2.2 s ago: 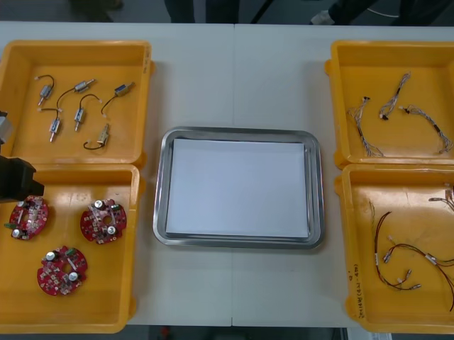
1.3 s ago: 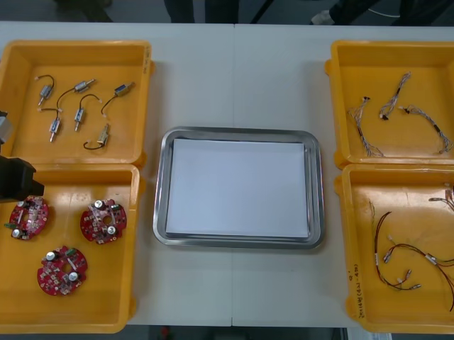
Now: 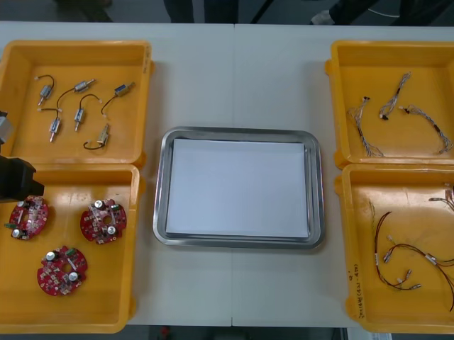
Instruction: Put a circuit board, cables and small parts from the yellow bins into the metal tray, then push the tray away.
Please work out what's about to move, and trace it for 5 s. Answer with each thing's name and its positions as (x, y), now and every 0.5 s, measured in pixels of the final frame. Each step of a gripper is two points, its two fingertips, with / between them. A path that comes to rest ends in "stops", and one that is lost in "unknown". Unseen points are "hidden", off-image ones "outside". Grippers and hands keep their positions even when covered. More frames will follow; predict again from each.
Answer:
robot's left gripper: (40, 192)/(14, 195) (40, 192)/(14, 195) (40, 192)/(14, 195) (40, 194)/(14, 197) (45, 194)/(20, 195) (30, 197)/(9, 192) (10, 205)/outside (4, 219)/outside (10, 235)/(3, 213) (27, 242)/(21, 221) (28, 242)/(22, 221)
robot's right gripper: outside outside outside outside outside outside outside outside outside outside (443, 234)/outside

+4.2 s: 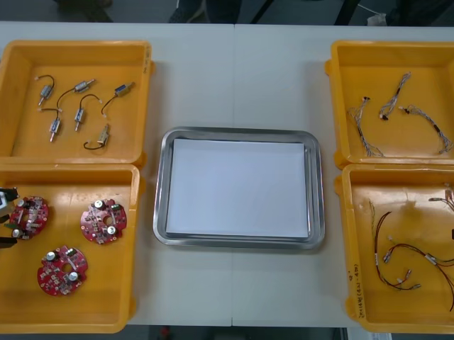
round red circuit board: (28, 217) (28, 217) (28, 217) (28, 217) (29, 218) (29, 222) (20, 211) (35, 194) (50, 181) (79, 168) (129, 168)
red, black and yellow cable: (449, 225) (449, 225) (449, 225) (449, 225) (449, 225) (452, 228) hidden hidden (453, 172) (451, 183) (451, 188)
robot's left gripper: (17, 241)/(11, 220) (30, 242)/(25, 221) (25, 242)/(19, 222) (24, 241)/(19, 224) (24, 236)/(23, 231) (23, 242)/(22, 237) (12, 231)/(11, 225) (25, 214)/(24, 209) (43, 200)/(41, 195) (77, 187)/(74, 183) (132, 182)/(127, 180)
robot's right gripper: (453, 235)/outside (450, 236)/outside (442, 237)/outside (441, 236)/outside (451, 237)/outside outside outside outside outside outside outside

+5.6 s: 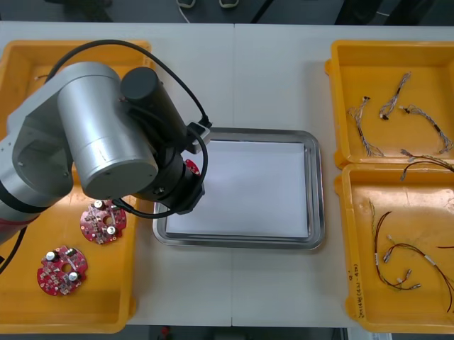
round red circuit board: (178, 181) (192, 196) (195, 205) (197, 210) stops
red, black and yellow cable: (451, 191) (451, 192) (451, 192) (445, 192) (429, 191) (413, 190) (372, 189) (324, 188) (283, 190) (275, 202) (273, 205)
robot's left gripper: (185, 196)/(180, 193) (198, 210)/(193, 207) (203, 219)/(199, 216) (212, 225)/(192, 213) (209, 209)/(187, 199) (170, 170)/(145, 164) (124, 136)/(98, 137) (82, 130)/(59, 126) (60, 129)/(38, 125) (54, 121)/(33, 117) (50, 123)/(31, 115)
robot's right gripper: outside outside outside outside outside (429, 186)/(429, 186) (368, 170)/(368, 170) (311, 176)/(312, 176) (285, 176)/(285, 176) (271, 193)/(271, 192) (275, 202)/(275, 202)

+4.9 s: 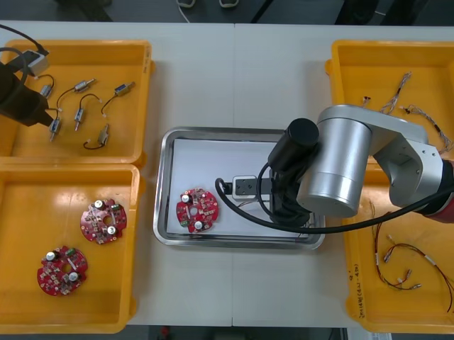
small silver solenoid with black lead: (54, 125) (54, 125) (54, 125) (54, 125) (54, 125) (52, 126) (36, 116) (40, 101) (97, 102) (150, 132) (176, 148)
robot's left gripper: (50, 124)/(32, 116) (54, 122)/(35, 115) (67, 128)/(48, 120) (70, 133)/(52, 125) (69, 130)/(54, 124) (64, 127)/(58, 125) (47, 118)/(41, 115) (51, 102)/(45, 99) (106, 101)/(98, 99) (166, 132)/(158, 131) (183, 147)/(176, 146)
robot's right gripper: (276, 201)/(276, 201) (276, 208)/(276, 208) (277, 216)/(277, 193) (281, 215)/(281, 192) (303, 202)/(304, 177) (306, 150)/(312, 124) (354, 103)/(370, 80) (434, 60)/outside outside outside outside

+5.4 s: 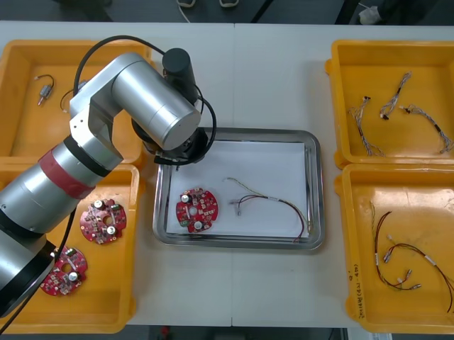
grey-white wire bundle: (430, 126) (430, 126) (430, 126) (430, 126) (430, 126) (430, 126) (430, 126) (430, 126) (427, 125) (431, 121) (443, 100)
robot's left gripper: (188, 153)/(181, 152) (197, 159)/(176, 154) (195, 155)/(174, 151) (173, 136)/(149, 133) (124, 107)/(98, 107) (80, 110)/(57, 106) (67, 102)/(45, 98) (55, 100)/(33, 95) (51, 96)/(31, 87) (65, 98)/(45, 90) (60, 94)/(40, 86)
robot's right gripper: outside (453, 102)/outside (446, 119)/outside (432, 117)/(453, 113) (425, 131)/(445, 127) (421, 137)/(440, 133) (420, 137)/(440, 133) (419, 137)/(439, 134) (427, 136)/(428, 136) (428, 136)/(428, 136) outside

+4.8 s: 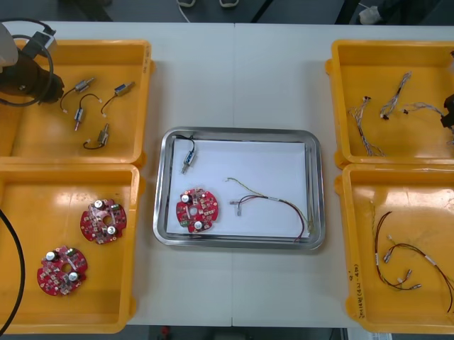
grey-white wire bundle: (437, 118) (453, 74) (443, 50) (373, 86) (330, 129) (290, 133) (267, 152) (266, 158) stops
robot's left gripper: (62, 95)/(42, 87) (62, 96)/(42, 89) (66, 93)/(47, 86) (65, 95)/(47, 84) (66, 97)/(48, 87) (58, 100)/(40, 91) (59, 99)/(41, 91) (55, 97)/(50, 95) (48, 93)/(44, 91) (50, 88)/(45, 84) (57, 88)/(52, 85)
robot's right gripper: (443, 125)/(444, 125) outside outside (386, 87)/(387, 87) (339, 125)/(339, 125) (299, 129)/(299, 128) (272, 150)/(272, 149) (280, 155)/(280, 155) (280, 155)/(280, 154) (278, 164)/(281, 143) (287, 168)/(289, 146)

